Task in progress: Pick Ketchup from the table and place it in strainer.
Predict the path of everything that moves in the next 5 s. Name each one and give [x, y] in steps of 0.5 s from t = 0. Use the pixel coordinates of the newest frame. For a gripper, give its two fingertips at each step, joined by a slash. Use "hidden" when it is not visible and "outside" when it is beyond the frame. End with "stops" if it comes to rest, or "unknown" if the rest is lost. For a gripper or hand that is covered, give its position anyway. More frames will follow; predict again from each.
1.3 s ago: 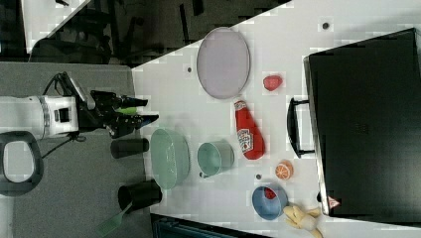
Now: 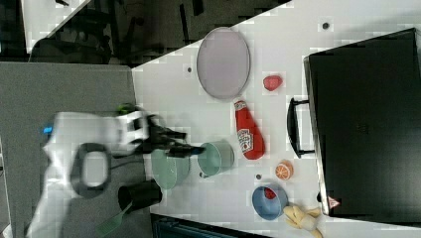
red ketchup bottle: [249, 132] [249, 132] [249, 132] [243, 131] [236, 131] [229, 130] [192, 135] [151, 142] [139, 146] [145, 151] [158, 154]
black two-finger gripper: [186, 135]/[205, 150] [209, 133]/[223, 142] [231, 130]/[242, 133] [236, 132]/[245, 134] [236, 135]/[243, 137] [235, 138]/[242, 140] [199, 145]/[206, 146] [159, 152]/[165, 153] [146, 156]/[153, 157] [149, 161]/[156, 161] [159, 166]/[166, 166]

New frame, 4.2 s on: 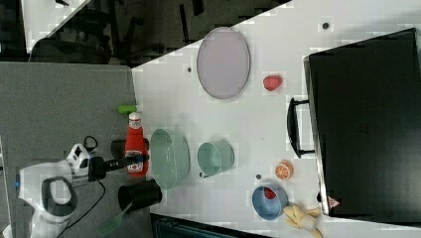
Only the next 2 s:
red ketchup bottle: [136, 148] [149, 152] [162, 156] [170, 158] [170, 159]
black two-finger gripper: [143, 158]/[149, 158] [152, 162]/[159, 163] [162, 167]/[169, 168] [150, 162]/[158, 166] [110, 146]/[120, 157]

